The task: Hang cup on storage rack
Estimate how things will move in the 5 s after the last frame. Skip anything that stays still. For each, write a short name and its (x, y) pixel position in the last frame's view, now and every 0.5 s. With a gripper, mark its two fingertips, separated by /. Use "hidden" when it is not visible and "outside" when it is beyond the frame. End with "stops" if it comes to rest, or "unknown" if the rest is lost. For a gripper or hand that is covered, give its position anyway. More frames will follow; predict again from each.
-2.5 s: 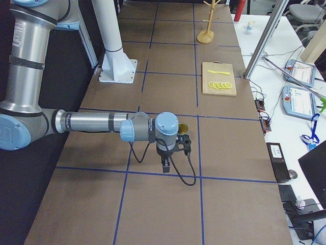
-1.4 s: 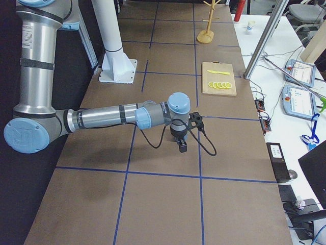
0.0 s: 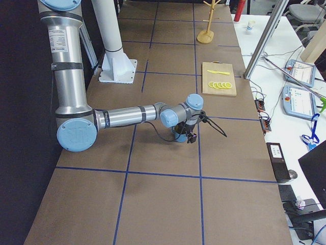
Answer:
blue cup with yellow interior: (181, 134) (182, 131) (184, 127) (188, 108) (192, 89) (183, 76) (176, 67) (175, 67) stops
robot's right gripper: (180, 131)/(188, 143) (182, 134)/(187, 140) (187, 132)/(188, 132) (197, 109)/(197, 110) (195, 89)/(195, 89) (182, 74)/(182, 75) (175, 69)/(175, 70) (174, 69)/(174, 71) (177, 57)/(179, 65) (193, 65)/(196, 75) (204, 95)/(211, 106)

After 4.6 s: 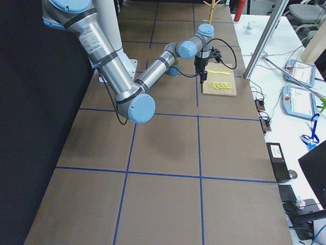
robot's left gripper: outside/(178, 1) outside/(182, 0) outside outside/(189, 2) (193, 16)/(185, 19) (191, 32)/(182, 34) (183, 50)/(173, 52) (177, 59)/(167, 61) (176, 63)/(166, 65) (174, 66)/(166, 67) (173, 66)/(171, 67)
robot's right gripper: (196, 72)/(200, 82) (205, 104)/(212, 116) (194, 142)/(202, 157) (180, 158)/(186, 176) (182, 156)/(186, 173) (183, 154)/(188, 171) (184, 153)/(188, 171) stops

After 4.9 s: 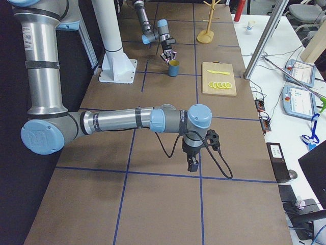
blue cup with yellow interior: (174, 68) (182, 61) (191, 52) (202, 40) (210, 29) (217, 18) (219, 13) (218, 11) (217, 9) (216, 10) (214, 11)
robot's left gripper: (173, 67)/(171, 67) (180, 61)/(178, 61) (188, 53)/(187, 53) (196, 43)/(197, 42) (208, 28)/(209, 25) (215, 16)/(217, 13) (215, 12)/(217, 9) (213, 10)/(215, 8) (213, 9)/(214, 6) (211, 8)/(213, 6) (210, 10)/(211, 8)

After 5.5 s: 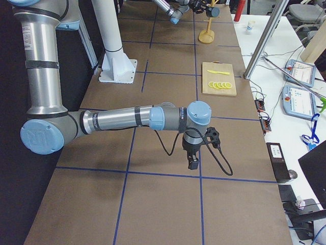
robot's left gripper: (209, 12)/(210, 9) (206, 16)/(211, 6) (202, 12)/(207, 1) (193, 5)/outside (192, 7)/outside (194, 8)/(192, 6) (198, 3)/(195, 7) outside outside outside/(188, 0) outside/(185, 4)

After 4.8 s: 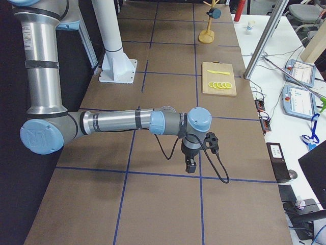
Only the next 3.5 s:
robot's right gripper: (184, 153)/(188, 171) (184, 153)/(187, 171) (183, 154)/(187, 171) (182, 154)/(185, 172) (180, 157)/(182, 174) stops

